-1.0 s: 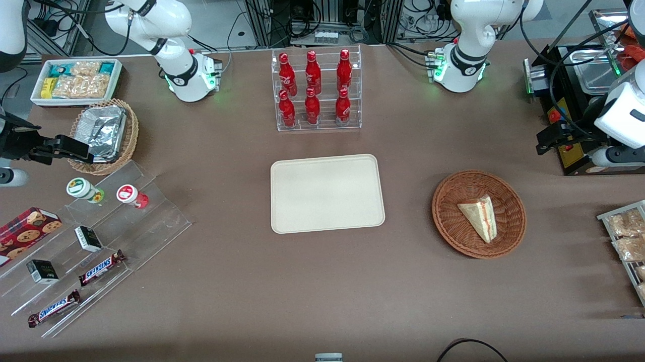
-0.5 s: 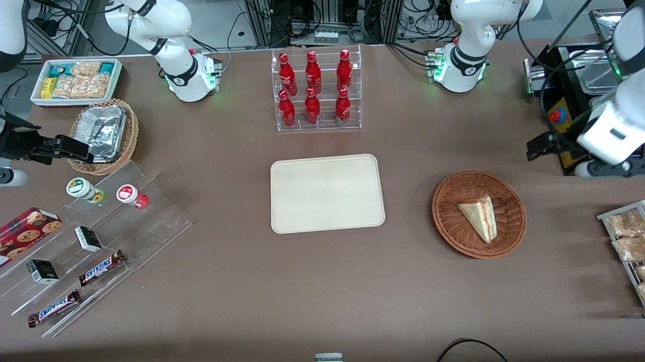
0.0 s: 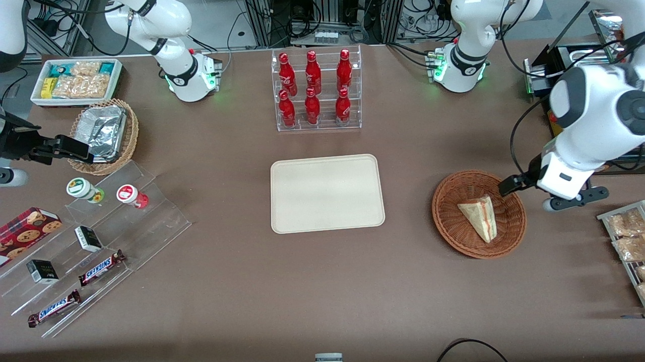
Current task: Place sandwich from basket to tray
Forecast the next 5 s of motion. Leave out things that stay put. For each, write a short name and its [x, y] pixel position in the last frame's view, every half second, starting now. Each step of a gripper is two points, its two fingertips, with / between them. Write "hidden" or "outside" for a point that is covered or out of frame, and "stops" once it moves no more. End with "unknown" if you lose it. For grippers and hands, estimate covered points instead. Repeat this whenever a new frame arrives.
triangular sandwich: [481, 217] [481, 217] [481, 217] [481, 217] [481, 221] [485, 219] [430, 209] [371, 199] [338, 192] [327, 186] [327, 186]
gripper: [503, 194]/[534, 185] [483, 209]/[508, 198] [474, 211]/[499, 201] [470, 211]/[493, 201] [475, 210]/[484, 206] [484, 209]/[488, 207] [431, 193]/[436, 193] [366, 178]/[371, 178] [334, 177]/[338, 177] [325, 173]/[329, 173] [320, 175]/[334, 175]

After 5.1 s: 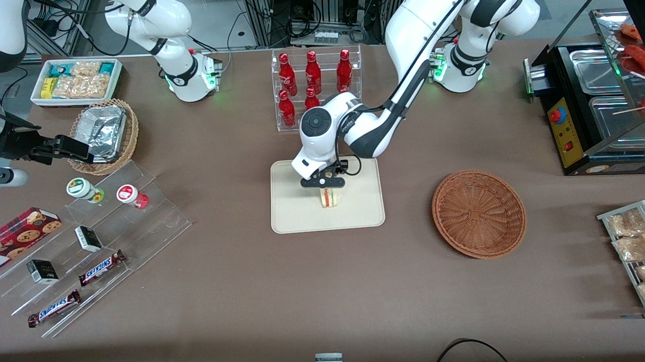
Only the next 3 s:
gripper: [318, 176]/[335, 176] [333, 180]/[364, 175] [403, 180]/[437, 172] [481, 158]/[520, 154] [513, 149]/[553, 146] [538, 152]/[578, 148] [538, 156]/[579, 153]

